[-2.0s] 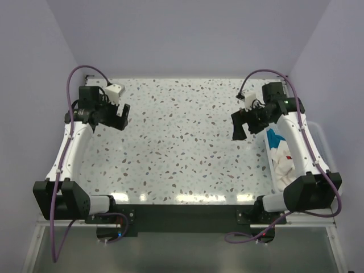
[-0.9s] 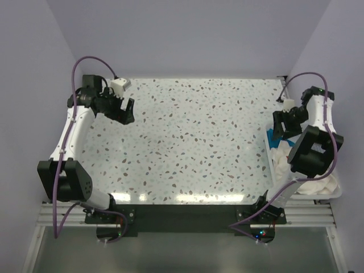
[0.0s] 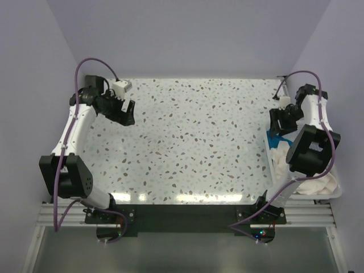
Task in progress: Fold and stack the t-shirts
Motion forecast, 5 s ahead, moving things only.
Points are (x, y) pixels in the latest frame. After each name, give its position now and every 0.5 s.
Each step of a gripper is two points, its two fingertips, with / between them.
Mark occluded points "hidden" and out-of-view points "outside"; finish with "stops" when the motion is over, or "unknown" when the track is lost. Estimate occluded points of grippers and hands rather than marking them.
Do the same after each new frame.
teal t-shirt: (283, 141) (283, 141) (283, 131) (289, 109) (276, 80) (180, 124) (173, 128) (171, 129) (172, 129) (173, 130) (173, 131)
robot's left gripper: (119, 115)/(134, 122) (119, 115)/(134, 122) (120, 115)/(135, 122) (120, 110)/(136, 117) (117, 100)/(133, 106) (106, 98)/(122, 102) (134, 135)/(144, 145) (147, 142)/(155, 154) (141, 141)/(141, 141) (122, 133)/(122, 134) (119, 122)/(125, 126)
robot's right gripper: (270, 136)/(279, 136) (268, 141)/(274, 141) (284, 124)/(284, 124) (308, 94)/(308, 94) (284, 36)/(284, 36) (200, 93)/(211, 82) (207, 133)/(216, 128) (200, 136)/(210, 132) (209, 130)/(209, 130) (226, 129)/(226, 129) (220, 131)/(228, 128)

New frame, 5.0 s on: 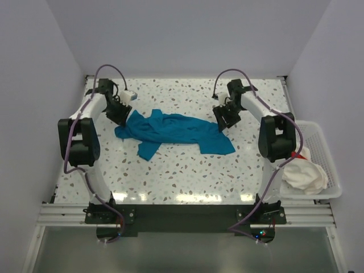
teal t-shirt: (173, 131) (173, 131) (173, 131) (173, 131) (173, 131) (173, 131) (173, 131) (174, 131) (174, 132) (174, 132) (172, 124)
robot's left gripper: (119, 122)/(125, 126) (129, 135)/(136, 140) (138, 148)/(144, 154) (132, 140)/(140, 147) (115, 124)/(125, 130) (126, 101)/(135, 106) (136, 105)/(145, 110) (135, 109)/(143, 115) (140, 103)/(149, 109) (148, 106)/(155, 112) (156, 113)/(157, 114)
robot's right gripper: (220, 131)/(228, 128) (214, 149)/(219, 145) (224, 151)/(230, 146) (229, 150)/(235, 146) (234, 147)/(234, 147) (233, 149)/(233, 149) (229, 150)/(237, 148) (226, 154)/(236, 150) (232, 152)/(232, 152) (233, 151)/(233, 151) (233, 148)/(234, 148)

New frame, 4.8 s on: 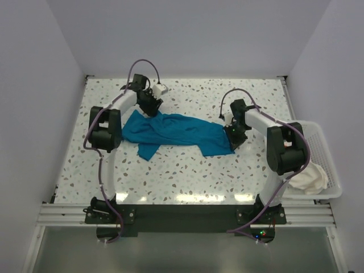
teal t-shirt: (174, 132) (168, 114) (163, 96) (166, 79) (168, 68) (171, 76) (177, 46) (179, 61) (178, 97) (176, 118) (171, 135)
robot's left gripper: (152, 110)/(157, 115) (148, 99)/(148, 99) (122, 55)/(122, 55) (88, 32)/(88, 32) (54, 21)/(54, 21) (81, 26)/(81, 26) outside (104, 66)/(104, 66) (113, 96)/(113, 96) (108, 141)/(115, 147) (107, 135)/(115, 142)
robot's right gripper: (232, 150)/(232, 150) (234, 134)/(234, 134) (245, 93)/(245, 92) (261, 52)/(261, 52) (284, 26)/(284, 26) (272, 26)/(272, 26) (273, 3)/(273, 3) (249, 58)/(249, 58) (242, 99)/(242, 99) (235, 155)/(242, 146) (231, 140)/(235, 136)

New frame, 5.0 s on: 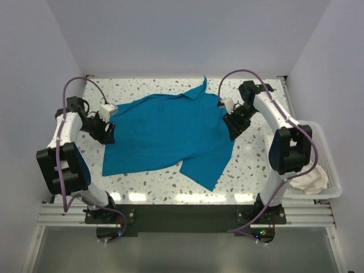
teal t-shirt: (171, 135) (171, 135) (172, 140) (173, 144) (173, 144) (173, 144) (174, 145) (175, 151) stops
robot's left gripper: (107, 135)/(115, 142) (112, 146)/(120, 151) (112, 161)/(117, 165) (141, 93)/(149, 101) (139, 106)/(146, 111) (129, 129)/(136, 136) (116, 145)/(123, 151) (113, 158)/(118, 164) (115, 120)/(121, 126) (117, 119)/(123, 123) (116, 123)/(119, 126)
robot's right gripper: (231, 140)/(235, 136) (227, 156)/(230, 152) (238, 171)/(240, 166) (230, 117)/(235, 114) (221, 110)/(226, 108) (224, 124)/(229, 120) (224, 157)/(226, 153) (233, 179)/(233, 175) (220, 151)/(221, 147) (217, 153)/(219, 150) (222, 159)/(224, 156)

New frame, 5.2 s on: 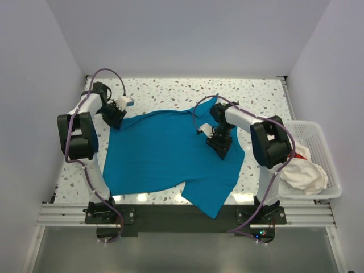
robot's left gripper: (117, 126)/(120, 128) (117, 128)/(118, 129) (116, 117)/(116, 117) (115, 126)/(118, 130) (116, 129)/(116, 130) (112, 110)/(112, 110) (110, 105)/(117, 110) (152, 108)/(157, 114) (159, 128)/(163, 134) (159, 134)/(163, 140) (159, 134)/(162, 140)
robot's right gripper: (222, 159)/(224, 156) (223, 159)/(225, 156) (224, 161)/(226, 157) (224, 161)/(226, 157) (224, 161)/(226, 157) (225, 161)/(226, 157) (223, 165)/(225, 161) (226, 103)/(231, 101) (217, 102)/(225, 102) (216, 97)/(216, 97) (208, 83)/(208, 83)

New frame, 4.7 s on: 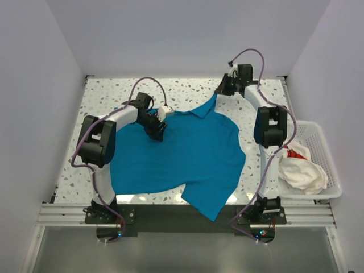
robot's left gripper: (159, 134)/(162, 140) (159, 135)/(162, 140) (160, 132)/(163, 138) (178, 100)/(181, 107) (192, 104)/(192, 111) (198, 106)/(198, 112) (201, 107)/(200, 111) (201, 107)/(201, 110) (199, 103)/(199, 103) (185, 97)/(186, 98) (168, 88)/(173, 94)
robot's right gripper: (215, 92)/(215, 92) (204, 82)/(204, 82) (205, 84)/(213, 82) (217, 90)/(224, 88) (218, 117)/(222, 116) (219, 119)/(223, 118) (220, 123)/(225, 122) (220, 123)/(225, 123) (223, 125)/(227, 124) (224, 125)/(228, 124) (227, 125)/(230, 124)

